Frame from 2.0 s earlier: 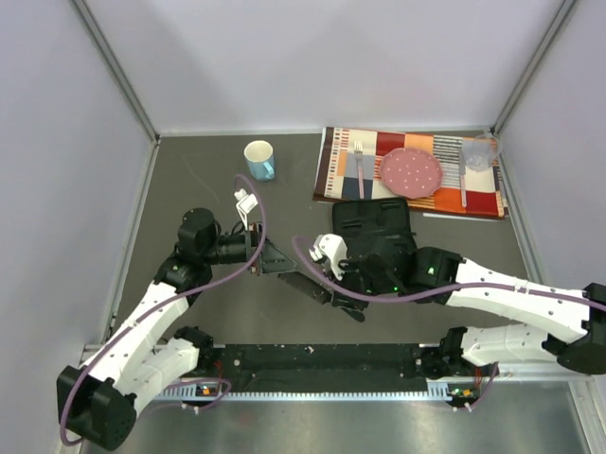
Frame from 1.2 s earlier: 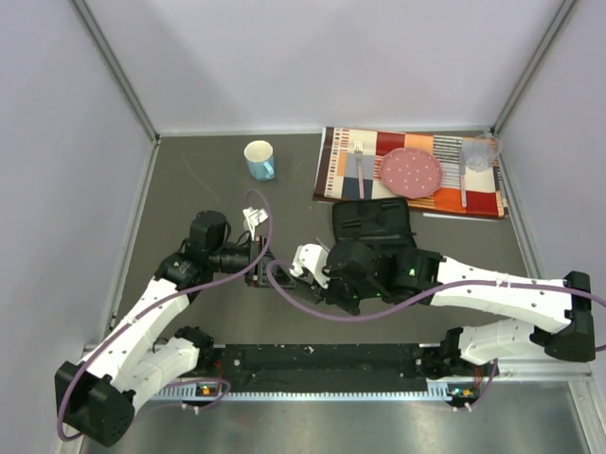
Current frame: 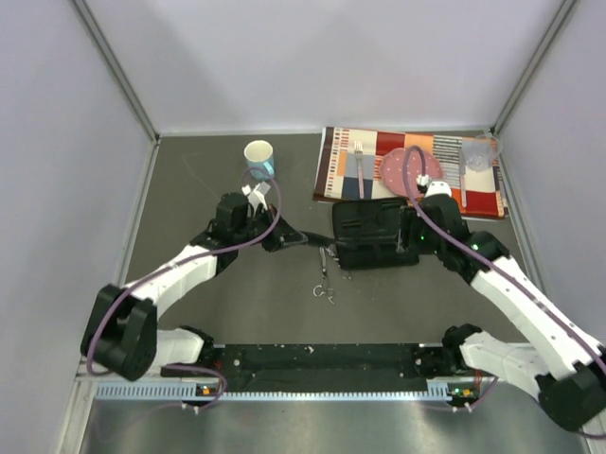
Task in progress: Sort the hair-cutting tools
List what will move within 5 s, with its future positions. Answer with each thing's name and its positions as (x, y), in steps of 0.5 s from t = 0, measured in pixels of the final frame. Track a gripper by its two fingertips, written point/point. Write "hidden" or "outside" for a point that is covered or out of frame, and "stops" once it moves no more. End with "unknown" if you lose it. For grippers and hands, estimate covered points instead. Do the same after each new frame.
black comb: (315, 239) (331, 233) (339, 248) (348, 256) (360, 258) (366, 257) (369, 256) (374, 256) stops
robot's left gripper: (306, 239)/(306, 239) (321, 232)/(321, 232) (322, 246)/(322, 246) (329, 255)/(329, 255) (342, 257)/(342, 257) (346, 256)/(346, 256) (349, 256)/(349, 256) (357, 259)/(357, 259) (359, 259)/(367, 253) (347, 260)/(365, 251) (332, 263)/(350, 257)
robot's right gripper: (397, 238)/(417, 238) (400, 249)/(401, 249) (401, 261)/(401, 261) (401, 261)/(401, 261) (400, 261)/(400, 261) (401, 250)/(413, 253) (417, 255)/(417, 255) stops

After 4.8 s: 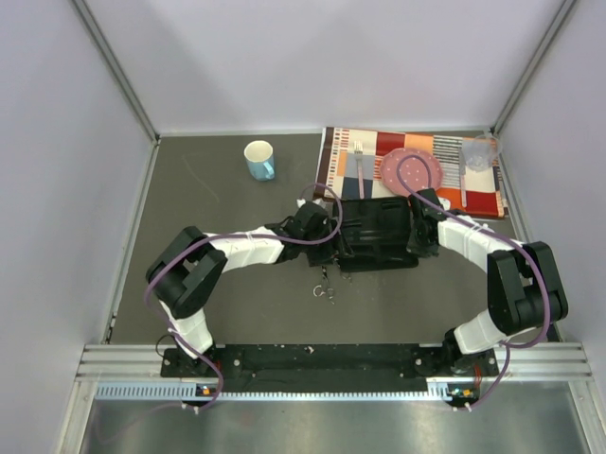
silver thinning shears: (324, 277) (324, 277) (324, 277) (324, 277) (322, 276) (320, 273) (315, 269) (312, 271) (310, 267) (307, 258) (305, 221)
robot's left gripper: (333, 261)/(352, 254) (328, 263)/(344, 258) (306, 254)/(326, 251) (265, 269)/(284, 262) (251, 275)/(268, 265) (251, 274)/(268, 264) (273, 272)/(289, 263) (297, 270)/(308, 260) (316, 264)/(316, 264) (313, 237)/(313, 237) (309, 203)/(309, 203)
robot's right gripper: (416, 255)/(416, 255) (416, 255)/(416, 255) (399, 239)/(411, 240) (332, 275)/(339, 271) (321, 282)/(327, 278) (319, 277)/(319, 277) (321, 269)/(321, 269) (319, 273)/(319, 273) (319, 277)/(319, 277) (319, 264)/(349, 256) (311, 248)/(332, 243)

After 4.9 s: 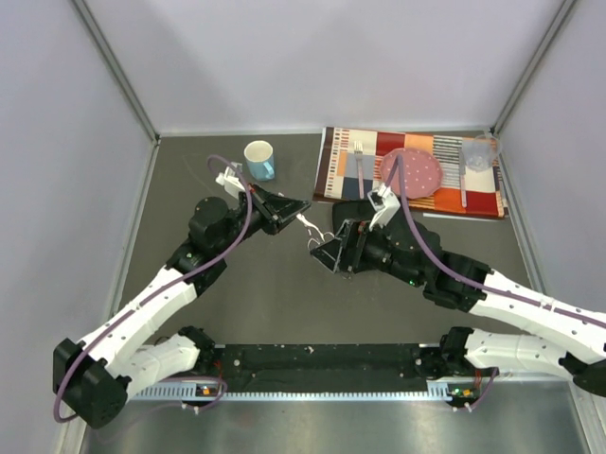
black comb: hidden hidden hidden (377, 255) (377, 255) (377, 255) (377, 255) (375, 256) (364, 264) (354, 271) (344, 267)
open black tool case: (375, 235) (375, 235) (375, 235) (375, 235) (375, 235) (375, 235) (375, 235) (373, 236) (361, 243) (349, 251) (343, 248)
silver thinning shears: (305, 221) (305, 221) (326, 217) (380, 210) (407, 207) (393, 209) (384, 215) (382, 217) (380, 219) (376, 221) (370, 221)
silver hair scissors: (334, 259) (334, 259) (334, 259) (334, 259) (334, 259) (334, 259) (334, 259) (333, 260) (327, 268) (319, 275) (317, 278)
robot's left gripper: (309, 202)/(309, 202) (311, 202)/(311, 202) (312, 215)/(314, 202) (314, 238)/(330, 227) (342, 207)/(360, 199) (329, 210)/(349, 207) (325, 221)/(344, 218) (339, 222)/(340, 222) (333, 229)/(333, 229) (308, 246)/(308, 246) (304, 237)/(304, 237)
robot's right gripper: (311, 249)/(334, 244) (312, 242)/(320, 240) (321, 237)/(321, 237) (390, 224)/(390, 224) (409, 220)/(410, 220) (398, 216)/(399, 216) (387, 226)/(388, 226) (390, 225)/(390, 225) (391, 223)/(392, 223) (387, 228)/(388, 228) (380, 226)/(380, 226)

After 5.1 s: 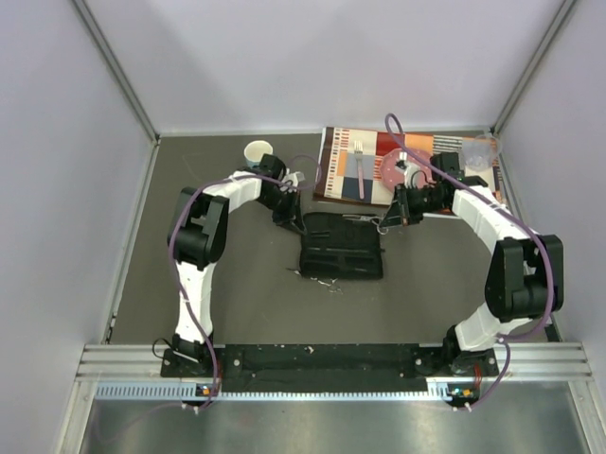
black comb: (341, 265) (332, 255) stops
silver thinning shears: (368, 221) (375, 230) (373, 233) (370, 230) (367, 229) (363, 230) (363, 231) (362, 232) (362, 231) (361, 230) (358, 228)
robot's left gripper: (304, 232)/(304, 232) (300, 221)/(300, 221) stops
robot's right gripper: (380, 226)/(381, 226) (387, 235)/(387, 235) (386, 238)/(386, 238) (380, 235)/(381, 235) (375, 235)/(376, 235) (373, 236)/(380, 239) (384, 224)/(393, 226) (380, 228)/(383, 229) (386, 230)/(402, 236) (375, 244)/(388, 251) (375, 240)/(378, 242)

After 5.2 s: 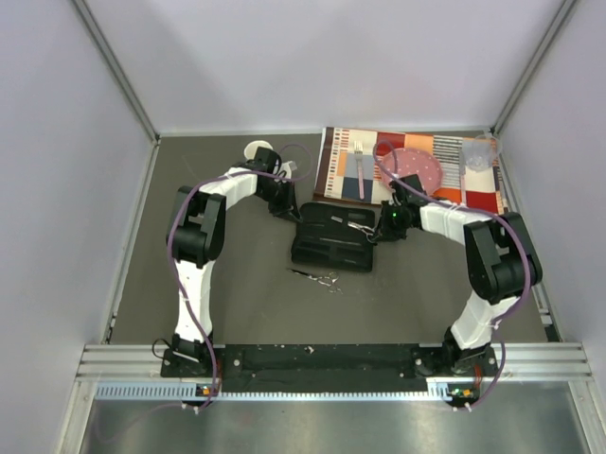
silver thinning shears: (356, 227) (359, 225) (356, 222) (351, 221) (346, 221) stops
robot's left gripper: (299, 221)/(299, 221) (299, 221)/(299, 221) (299, 221)/(299, 221) (299, 221)/(299, 221) (299, 222)/(299, 221) (300, 222)/(300, 221) (299, 222)/(300, 222) (274, 217)/(296, 214) (238, 208)/(267, 199) (231, 219)/(258, 209) (228, 225)/(256, 215)
robot's right gripper: (374, 239)/(375, 239) (382, 232)/(383, 232) (381, 228)/(381, 228) (374, 222)/(374, 222) (362, 223)/(362, 223) (356, 226)/(356, 226) (347, 225)/(358, 224) (347, 213)/(361, 210) (330, 291)/(337, 283) (322, 278)/(328, 270) (319, 278)/(322, 272)

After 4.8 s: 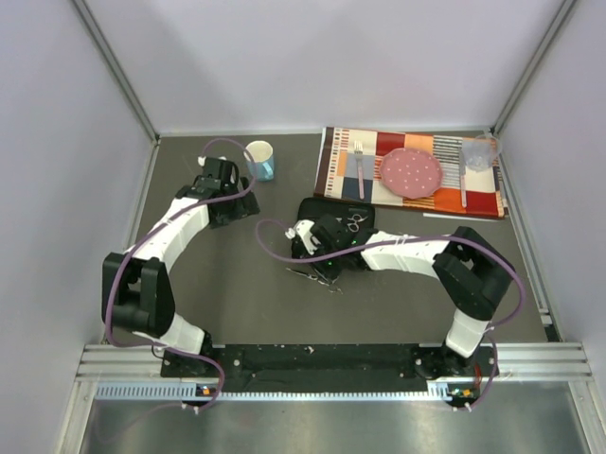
silver hair scissors: (316, 278) (317, 283) (316, 282) (313, 279) (315, 251) (328, 189) (326, 181) (323, 185) (321, 193) (331, 230) (335, 248)
robot's left gripper: (228, 222)/(255, 211) (230, 230)/(257, 220) (231, 236)/(258, 225) (228, 236)/(254, 225) (236, 231)/(260, 216) (301, 209)/(316, 212) (319, 201)/(330, 212) (309, 201)/(322, 215) (333, 211)/(337, 209) (329, 204)/(331, 204) (297, 225)/(307, 223)
robot's right gripper: (319, 275)/(323, 269) (321, 284)/(324, 279) (320, 286)/(322, 283) (319, 288)/(319, 288) (319, 252)/(319, 252) (332, 183)/(332, 183) (331, 181)/(331, 181) (331, 181)/(331, 181) (328, 186)/(328, 186) (339, 186)/(350, 184) (329, 237)/(344, 230)

